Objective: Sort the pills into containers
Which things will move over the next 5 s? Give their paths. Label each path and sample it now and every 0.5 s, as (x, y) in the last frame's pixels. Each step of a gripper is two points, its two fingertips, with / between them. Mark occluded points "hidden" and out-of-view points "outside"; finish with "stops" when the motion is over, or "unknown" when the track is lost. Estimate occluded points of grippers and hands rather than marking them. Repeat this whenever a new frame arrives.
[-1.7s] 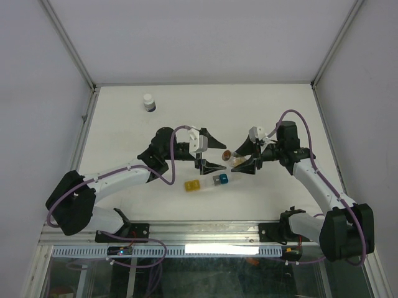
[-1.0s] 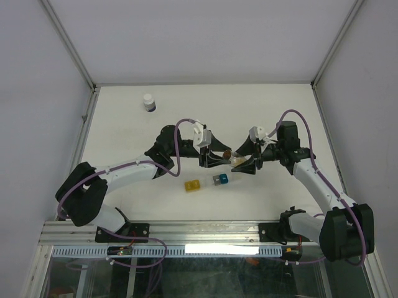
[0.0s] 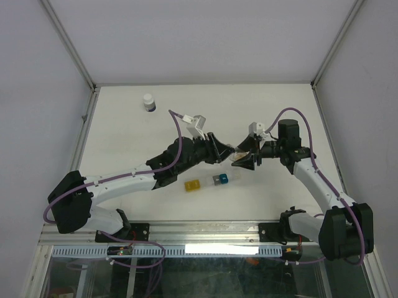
robot's left gripper: (226, 147)/(233, 147) (225, 148)/(232, 146) (223, 144)/(239, 142) (214, 143)/(224, 166) (225, 141)/(224, 165) (227, 142)/(226, 163) (230, 145)/(229, 163) (230, 151)/(230, 160) (230, 153)/(232, 161) (228, 152)/(235, 152) (229, 151)/(238, 149)

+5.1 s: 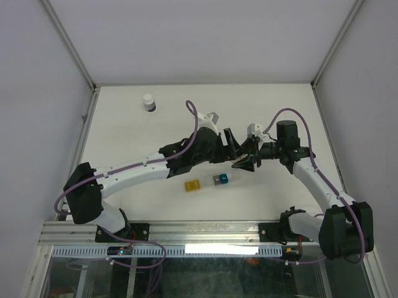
clear pill bottle: (239, 157) (237, 157) (236, 157) (236, 157) (236, 158) (237, 158) (237, 158) (239, 154) (247, 130) (256, 106) (256, 99)
robot's left gripper: (228, 155)/(245, 152) (217, 157)/(234, 161) (214, 152)/(216, 176) (225, 144)/(224, 166) (230, 142)/(229, 157) (231, 144)/(229, 158) (232, 148)/(231, 157) (230, 148)/(234, 154) (210, 135)/(216, 136) (163, 146)/(170, 143) (155, 154)/(162, 151)
robot's right gripper: (232, 164)/(232, 154) (231, 165)/(231, 154) (231, 166)/(231, 155) (231, 166)/(231, 155) (231, 166)/(231, 155) (231, 166)/(231, 155) (231, 166)/(231, 155) (231, 166)/(230, 155) (232, 165)/(231, 154) (245, 95)/(249, 84) (252, 98)/(255, 87)

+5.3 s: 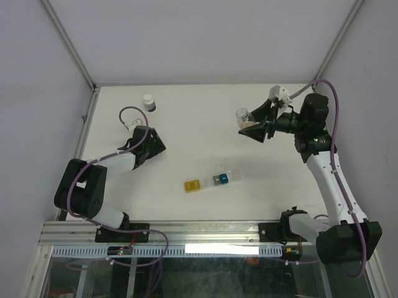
clear pill bottle: (246, 120) (235, 161) (242, 168) (244, 175) stops
robot's left gripper: (151, 153)/(163, 146) (154, 145)/(171, 139) (146, 135)/(166, 139) (143, 141)/(163, 145) stops
robot's right gripper: (239, 130)/(241, 118) (236, 169)/(237, 158) (242, 176)/(242, 165) (247, 184)/(246, 173) stops

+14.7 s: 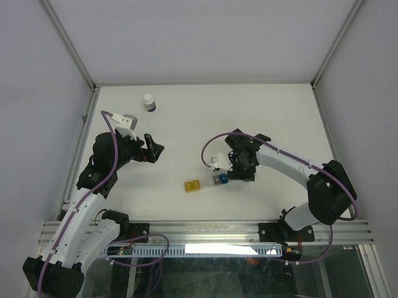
clear pill bottle: (241, 175) (241, 176) (240, 176) (239, 176) (241, 177) (241, 177) (241, 177) (240, 177) (240, 176) (238, 174) (230, 129)
robot's left gripper: (143, 142)/(163, 146) (143, 142)/(163, 146) (143, 143)/(163, 147) (143, 143)/(163, 147) (143, 143)/(163, 147) (143, 143)/(163, 147) (143, 143)/(163, 147) (143, 143)/(163, 147) (144, 143)/(163, 147) (147, 143)/(165, 148) (158, 144)/(174, 144)
robot's right gripper: (247, 180)/(246, 169) (247, 181)/(246, 170) (245, 181)/(245, 170) (245, 181)/(244, 170) (246, 182)/(245, 171) (245, 182)/(245, 171) (245, 182)/(244, 171) (244, 182)/(244, 171) (243, 181)/(242, 170) (239, 178)/(240, 167) (222, 137)/(225, 126)

